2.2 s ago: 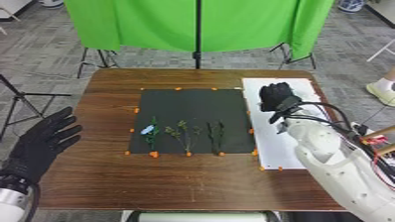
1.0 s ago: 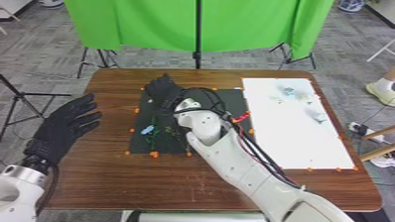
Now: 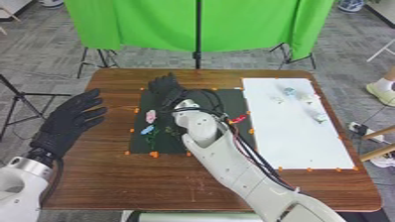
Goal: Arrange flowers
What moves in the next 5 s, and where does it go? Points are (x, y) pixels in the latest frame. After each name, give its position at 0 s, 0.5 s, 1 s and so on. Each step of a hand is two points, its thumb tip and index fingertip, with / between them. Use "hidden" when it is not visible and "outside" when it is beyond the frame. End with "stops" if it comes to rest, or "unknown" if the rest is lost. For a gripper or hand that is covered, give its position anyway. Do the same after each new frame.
pale blue-white flower head: (322, 117) (322, 117) (322, 117) hidden hidden hidden hidden (322, 117) (307, 117) (237, 110) (183, 111)
left hand: (76, 99)/(99, 91) (59, 110)/(81, 100) (55, 123)/(77, 112) (55, 125)/(77, 115) (55, 125)/(77, 115) (55, 125)/(77, 115) (55, 125)/(77, 115) (55, 125)/(77, 114) (54, 124)/(76, 113) (57, 123)/(78, 112) (61, 122)/(83, 112)
right hand: (157, 106)/(151, 90) (141, 102)/(134, 85) (165, 104)/(154, 86) (204, 105)/(191, 91) (242, 110)/(233, 96) (279, 117)/(277, 102) (316, 123)/(320, 107) (317, 125)/(322, 113) (304, 121)/(308, 113) (235, 112)/(237, 104) (184, 114)/(182, 105)

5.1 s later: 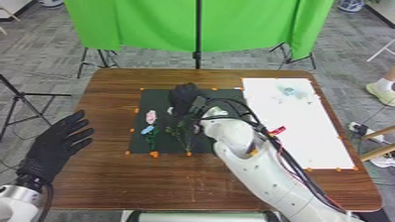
pale blue-white flower head: (173, 111) (170, 119) stops
small cream flower head: (279, 101) (279, 101) (279, 101) (279, 101) (279, 101) (279, 101) (273, 102) (225, 104) (193, 113) (192, 120) (192, 123)
right hand: (173, 114)/(171, 105) (171, 121)/(167, 113) (170, 120)/(165, 107) (206, 116)/(203, 104) (242, 112)/(242, 100) (277, 108)/(280, 97) (271, 104)/(273, 97) (227, 107)/(228, 99) (195, 117)/(194, 108) (193, 120)/(191, 109) (208, 120)/(207, 108)

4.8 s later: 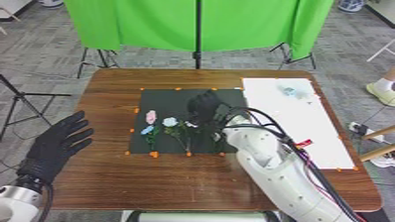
large white flower head: (308, 98) (308, 98) (308, 98) (303, 97) (273, 94) (214, 101) (217, 105) (218, 114) stops
right hand: (193, 121)/(189, 110) (232, 118)/(233, 106) (272, 114)/(276, 101) (299, 108)/(305, 96) (270, 102)/(273, 93) (217, 107)/(214, 97) (220, 112)/(217, 100) (222, 118)/(218, 105) (243, 113)/(240, 97) (263, 108)/(263, 89) (284, 102)/(285, 81)

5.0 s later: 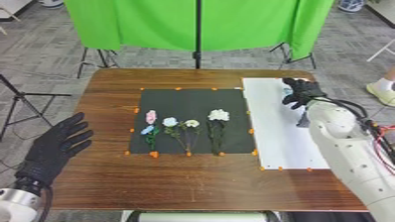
round teal flower head: (287, 92) (287, 92) hidden (241, 122) (235, 130) (230, 135) stops
left hand: (62, 124)/(84, 114) (62, 123)/(84, 114) (62, 124)/(84, 115) (61, 125)/(83, 115) (61, 124)/(83, 114) (61, 124)/(83, 114) (60, 123)/(83, 113) (60, 120)/(82, 109) (60, 119)/(82, 107) (60, 115)/(82, 102) (64, 110)/(86, 95)
right hand: (284, 102)/(285, 81) (283, 102)/(283, 92) (276, 107)/(276, 100) (249, 123)/(246, 115) (236, 135)/(234, 124) (230, 135)/(229, 123) (243, 120)/(240, 104) (285, 101)/(285, 73) (281, 111)/(286, 83) (275, 119)/(285, 91) (272, 119)/(283, 91)

